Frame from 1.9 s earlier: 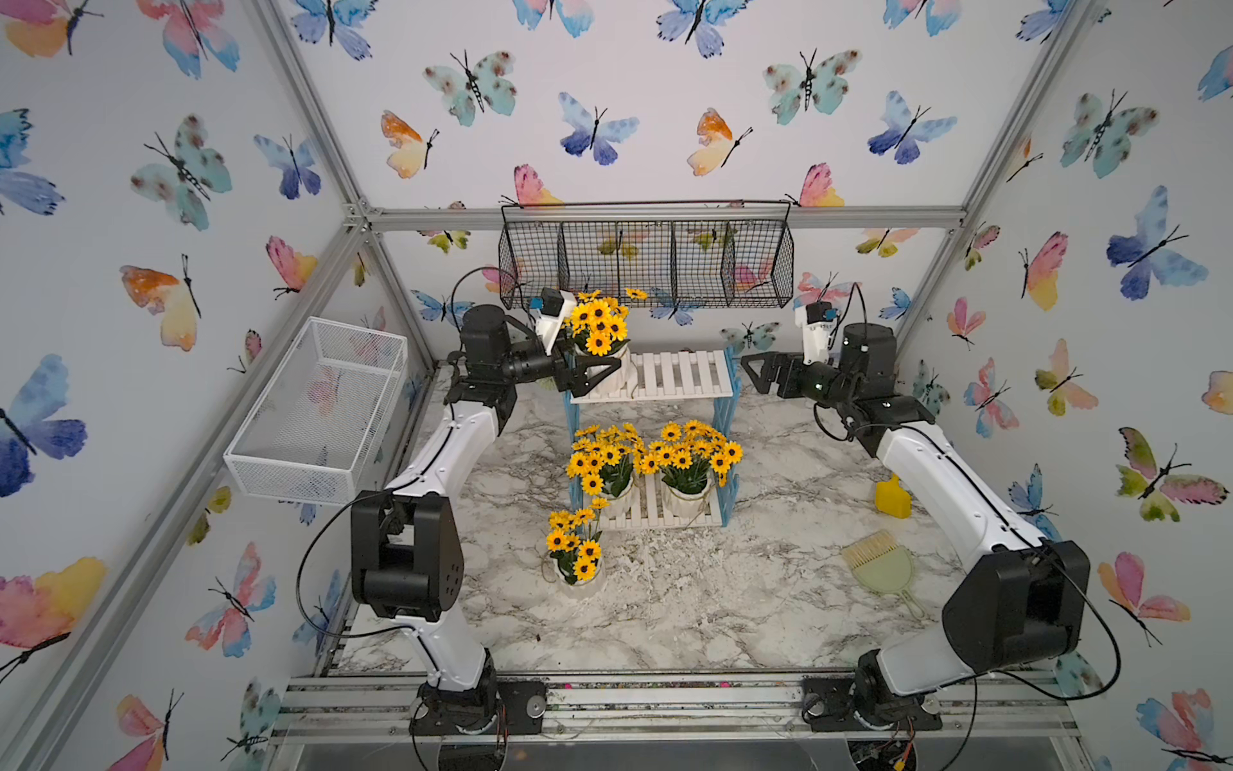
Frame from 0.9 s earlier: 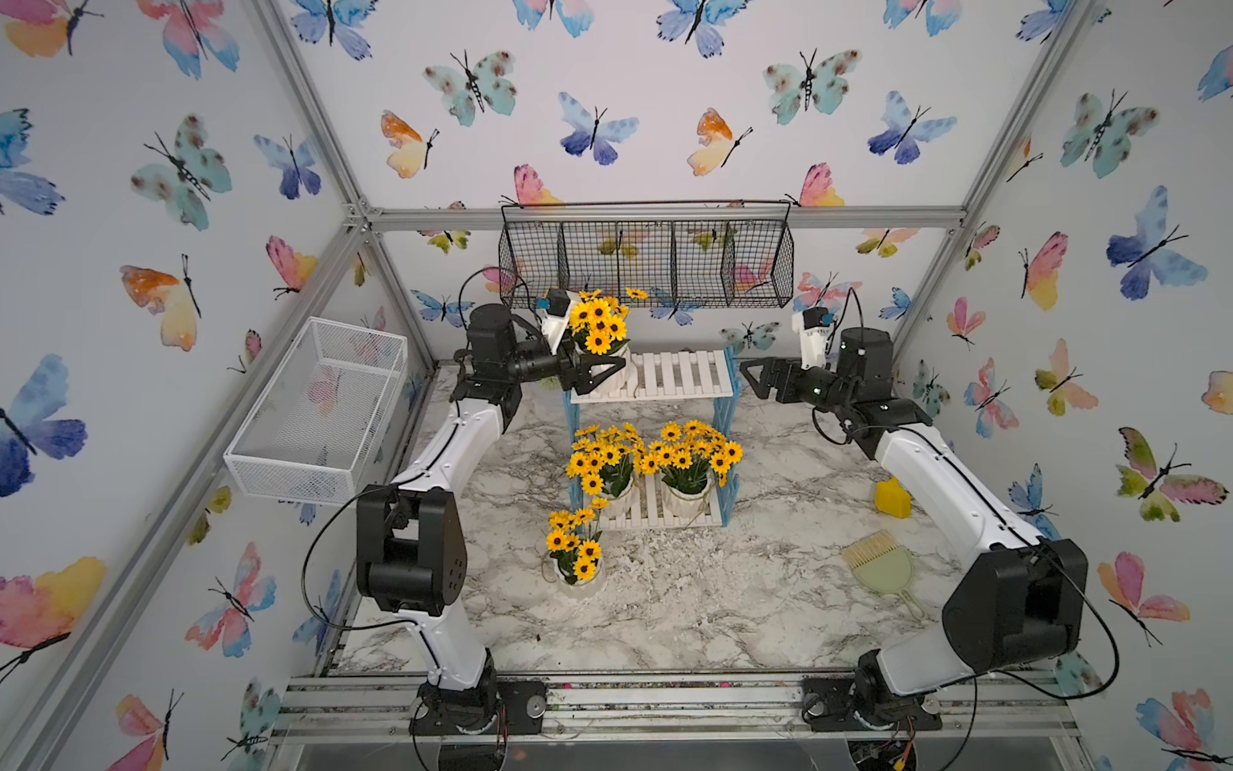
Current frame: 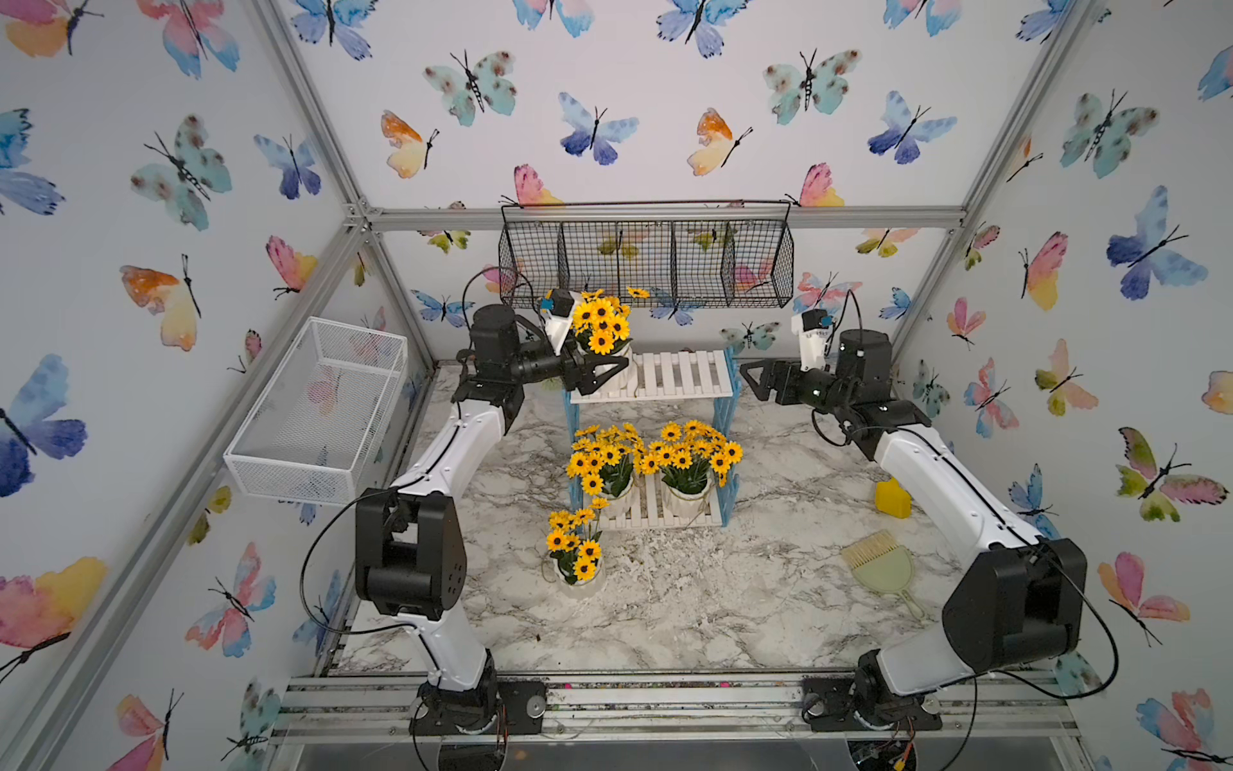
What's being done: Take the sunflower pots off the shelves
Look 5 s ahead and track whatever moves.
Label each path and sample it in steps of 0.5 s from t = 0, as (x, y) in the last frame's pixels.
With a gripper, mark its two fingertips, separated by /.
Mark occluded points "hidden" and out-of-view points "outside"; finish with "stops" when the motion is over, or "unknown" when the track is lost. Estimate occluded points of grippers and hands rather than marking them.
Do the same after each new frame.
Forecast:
sunflower pot: (603, 341) (601, 338) (613, 368) (644, 438) (660, 496) (676, 526) (692, 537) (711, 541) (724, 540) stops
robot's left gripper: (608, 329)/(626, 359) (607, 327)/(625, 359) (611, 338)/(627, 377) (658, 430)/(671, 477) (672, 482)/(690, 525) (668, 513)/(692, 552) (690, 528)/(714, 568) (705, 529)/(731, 568) (720, 528)/(745, 564) stops
robot's right gripper: (743, 366)/(776, 364) (745, 369)/(778, 366) (748, 378)/(782, 375) (752, 399)/(786, 395) (756, 408)/(792, 405) (757, 414)/(793, 411) (758, 416)/(794, 413) (763, 417)/(801, 414) stops

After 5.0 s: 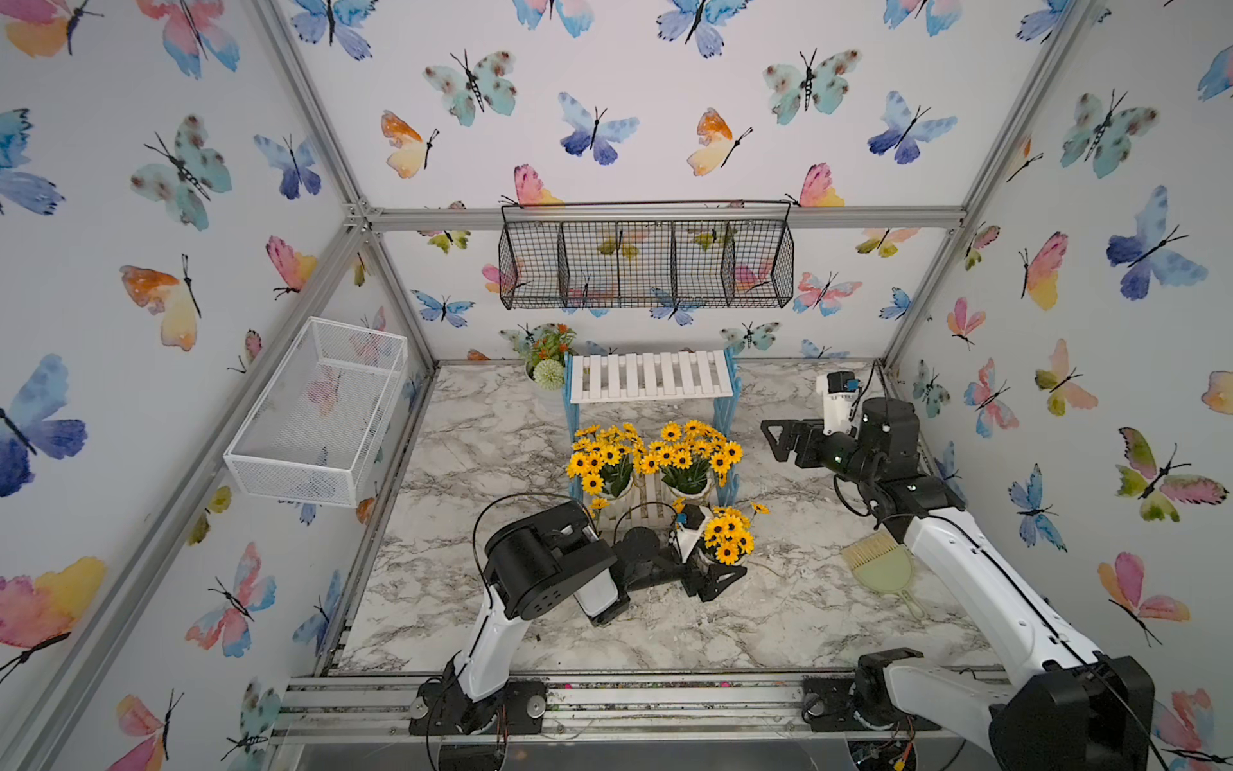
robot's left gripper: (721, 534)/(743, 569) (722, 538)/(743, 574) (723, 539)/(745, 582) (725, 538)/(746, 583) (733, 521)/(753, 570) (735, 457)/(765, 513) (581, 359)/(631, 380) (484, 353)/(538, 350) (467, 359)/(518, 351) (460, 360)/(509, 350) (458, 359)/(507, 349)
robot's right gripper: (765, 423)/(803, 421) (765, 423)/(803, 421) (765, 423)/(803, 421) (764, 424)/(803, 422) (766, 422)/(805, 420) (765, 406)/(801, 399) (702, 421)/(732, 407) (631, 504)/(654, 474) (623, 515)/(642, 486) (613, 511)/(628, 486) (605, 505)/(617, 484)

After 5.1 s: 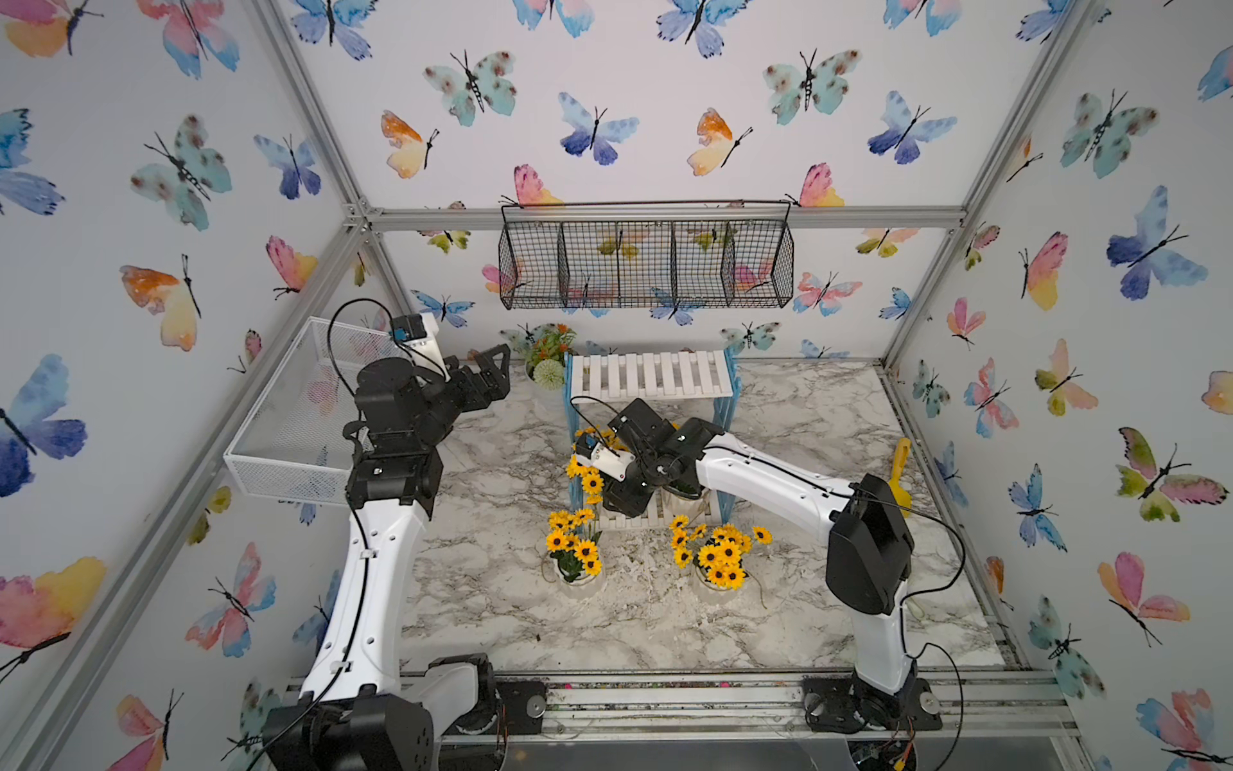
sunflower pot: (609, 468) (609, 468) (609, 468) (611, 468) (617, 471) (625, 484) (632, 505) (639, 526) (638, 536) stops
robot's right gripper: (605, 504)/(616, 484) (602, 504)/(613, 484) (602, 504)/(611, 487) (602, 498)/(606, 490) (604, 494)/(606, 491) (613, 501)/(614, 497) (621, 534)/(622, 530) (627, 557)/(629, 553) (628, 566)/(630, 562) (625, 569)/(627, 565) (620, 575)/(626, 563)

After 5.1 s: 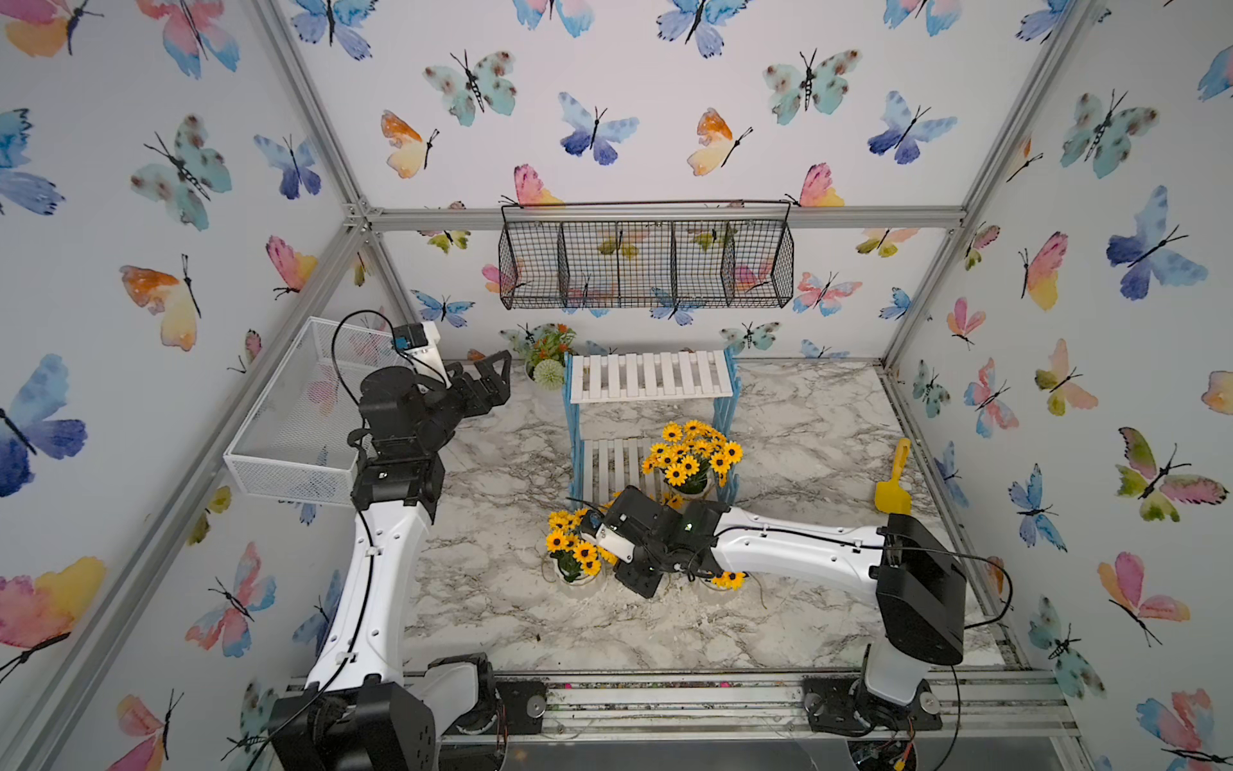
robot's right gripper: (618, 575)/(626, 560) (601, 532)/(621, 500) (653, 481)/(677, 460) (681, 495)/(704, 476) (680, 504)/(700, 486) (672, 493)/(690, 475) (668, 492)/(684, 477) (670, 487)/(678, 479) (672, 485)/(677, 480) (671, 484)/(674, 480) (663, 482)/(666, 478)

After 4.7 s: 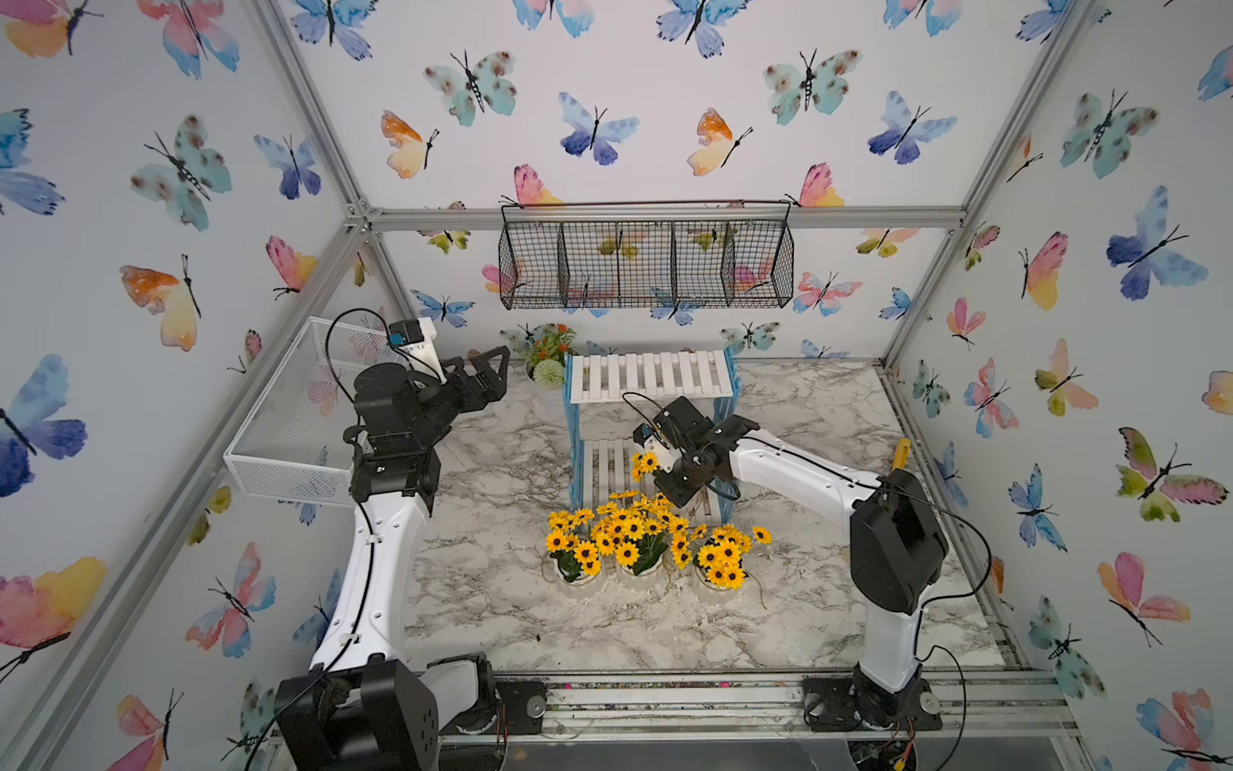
sunflower pot: (680, 470) (679, 465) (690, 456) (719, 447) (768, 445) (786, 474) (788, 502) (784, 517) (779, 527) stops
robot's right gripper: (665, 487)/(669, 483) (662, 477)/(666, 473) (669, 464)/(673, 460) (697, 462)/(701, 457) (745, 464)/(750, 461) (771, 499)/(777, 497) (777, 527)/(783, 526) (775, 542)/(781, 541) (767, 550)/(773, 548) stops

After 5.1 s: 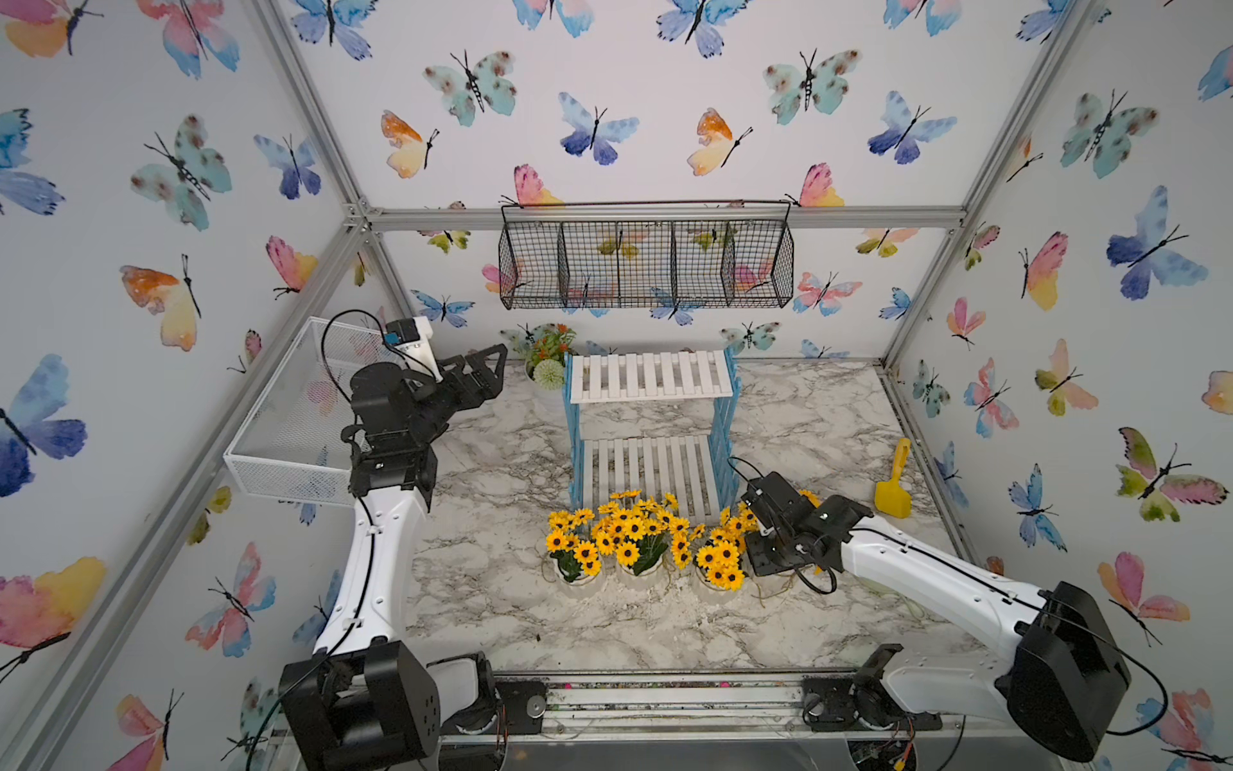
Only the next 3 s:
robot's left gripper: (464, 358)/(504, 348) (465, 360)/(505, 351) (464, 360)/(503, 349) (460, 341)/(500, 332) (459, 383)/(502, 372) (464, 432)/(510, 423) (461, 479)/(514, 470)
robot's right gripper: (756, 553)/(768, 550) (745, 543)/(774, 537) (744, 496)/(796, 484) (787, 393)/(840, 393) (820, 429)/(867, 436) (810, 479)/(856, 482) (806, 462)/(852, 462)

